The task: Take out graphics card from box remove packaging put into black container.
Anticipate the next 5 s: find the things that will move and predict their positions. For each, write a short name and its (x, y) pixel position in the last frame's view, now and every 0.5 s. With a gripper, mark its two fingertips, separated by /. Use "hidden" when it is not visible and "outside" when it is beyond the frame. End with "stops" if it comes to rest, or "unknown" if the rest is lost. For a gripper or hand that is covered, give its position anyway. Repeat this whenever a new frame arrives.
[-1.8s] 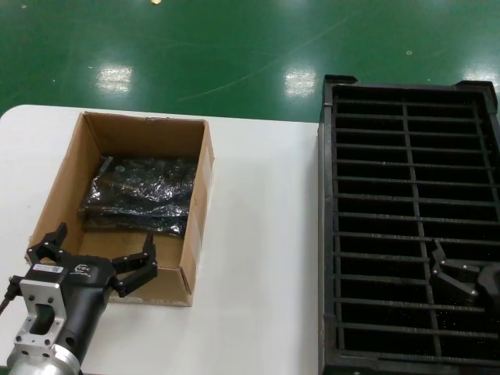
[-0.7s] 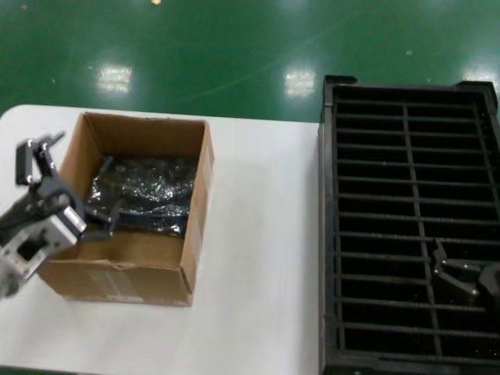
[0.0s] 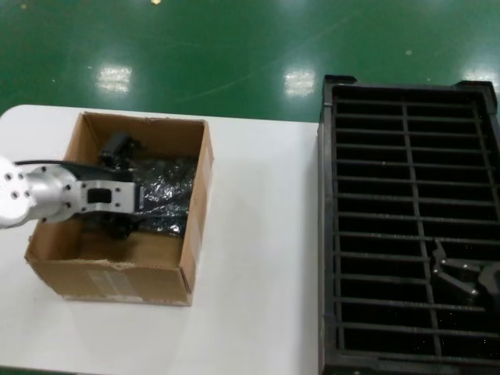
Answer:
translucent antistatic bag: (141, 185) (141, 185) (141, 186) (142, 186) (144, 185) (146, 172) (145, 152) (167, 155) (205, 203) stops
graphics card: (134, 184) (134, 184) (135, 185) (136, 185) (138, 185) (138, 173) (137, 155) (154, 158) (193, 205) stops
robot's left gripper: (142, 150)/(142, 219) (150, 162)/(145, 225) (148, 169)/(146, 220) (146, 180)/(145, 207) (148, 188)/(148, 197) (143, 162)/(143, 166) (130, 131)/(130, 135) (152, 145)/(152, 149) (190, 193)/(190, 198) stops
robot's right gripper: (438, 241)/outside (438, 241)/outside (438, 241)/outside (438, 241)/outside (438, 241)/outside (438, 241)/outside (438, 241)/outside (438, 241)/outside (438, 241)/outside (424, 236)/outside (331, 212)/(402, 186)

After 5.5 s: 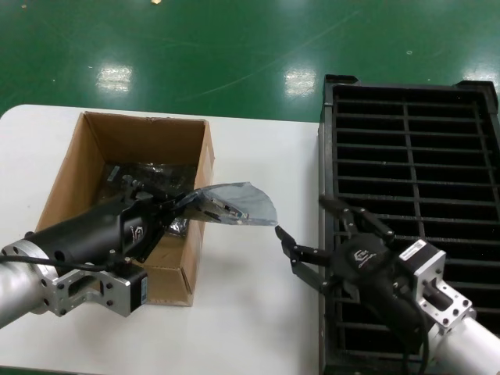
translucent antistatic bag: (205, 203) (205, 203) (204, 203) (203, 203) (201, 204) (199, 206) (198, 207) stops
robot's right gripper: (284, 232)/(328, 202) (278, 218)/(296, 203) (263, 206)/(269, 200) (257, 204)/(260, 201) (248, 213)/(251, 210) (231, 215)/(233, 211) (227, 213)/(229, 209) (224, 220)/(232, 208) (215, 216)/(224, 202) (216, 209)/(220, 204) (218, 220)/(223, 213)

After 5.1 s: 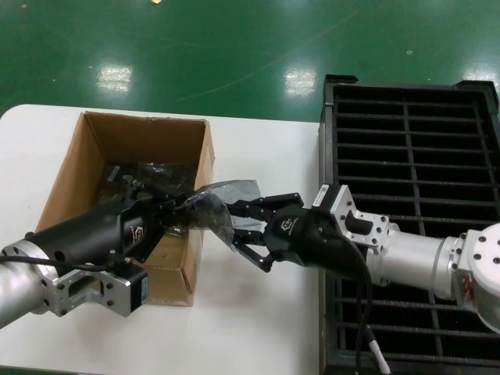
translucent antistatic bag: (195, 209) (193, 206) (183, 215) (184, 217) (186, 217) (187, 215) (187, 214) (188, 210) (190, 208) (194, 211) (196, 213)
graphics card: (189, 211) (187, 209) (177, 215) (179, 217) (182, 216) (184, 214) (184, 213) (184, 211) (186, 211) (189, 215) (191, 218)
robot's right gripper: (218, 220)/(224, 210) (207, 218)/(222, 195) (199, 223)/(207, 209) (202, 220)/(207, 214) (207, 226)/(212, 219) (205, 224)/(215, 211) (205, 221)/(216, 208) (207, 219)/(211, 213) (218, 205)/(223, 198) (216, 220)/(221, 212) (215, 221)/(220, 214)

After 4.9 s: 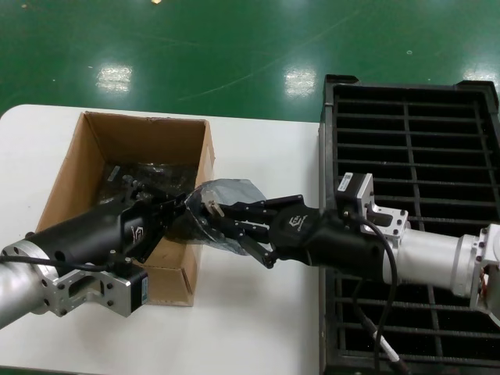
translucent antistatic bag: (197, 213) (193, 212) (192, 211) (198, 209) (201, 203) (205, 203) (211, 202) (217, 201) stops
graphics card: (191, 219) (189, 217) (188, 217) (196, 216) (204, 210) (213, 210) (227, 208) (240, 207) (250, 205) (259, 205) (283, 209)
robot's right gripper: (214, 223)/(219, 215) (215, 215)/(223, 205) (214, 215)/(223, 204) (216, 210)/(221, 204) (224, 195)/(229, 188) (248, 188)/(254, 181) (267, 177)/(273, 170) (278, 182)/(284, 175) (280, 189)/(286, 183) (290, 191)/(296, 185) (309, 186)/(315, 180)

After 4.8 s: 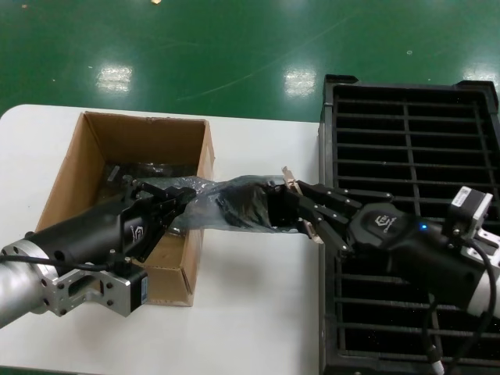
graphics card: (266, 205) (309, 215) (352, 225) (381, 239) (387, 261) (395, 271) (404, 280) (409, 279) (408, 281) (405, 284) (397, 278)
robot's right gripper: (298, 191)/(304, 185) (343, 181)/(350, 174) (406, 186)/(415, 177) (402, 243)/(408, 235) (412, 254)/(418, 245) (414, 245)/(418, 234) (407, 273)/(410, 261) (415, 269)/(417, 258) (414, 272)/(416, 261) (409, 278)/(411, 266) (404, 280)/(405, 269)

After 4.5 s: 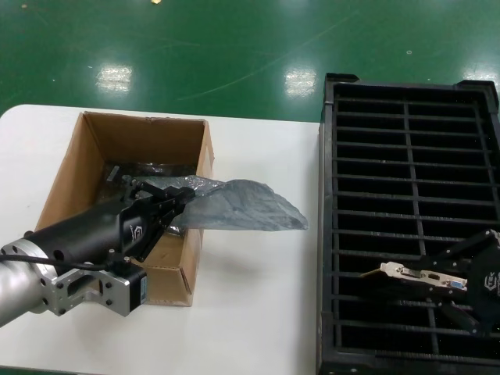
translucent antistatic bag: (219, 205) (219, 205) (219, 205) (219, 205) (219, 205) (223, 206) (254, 209) (293, 212) (238, 220) (238, 247) (248, 263)
graphics card: (405, 284) (397, 278) (388, 272) (379, 266) (374, 266) (384, 267) stops
robot's left gripper: (190, 194)/(190, 198) (190, 194)/(190, 198) (190, 194)/(190, 198) (190, 194)/(190, 198) (190, 194)/(190, 198) (190, 194)/(190, 198) (236, 191)/(237, 196) (243, 233)/(246, 236) (213, 218)/(220, 221) (188, 111)/(210, 124) (161, 86)/(212, 118)
robot's right gripper: (409, 278)/(411, 266) (404, 280)/(405, 269) (402, 258)/(404, 247) (399, 244)/(402, 231) (395, 240)/(404, 211) (463, 135)/outside (466, 139)/outside (465, 142)/outside (465, 142)/outside (465, 142)/outside (453, 150)/outside

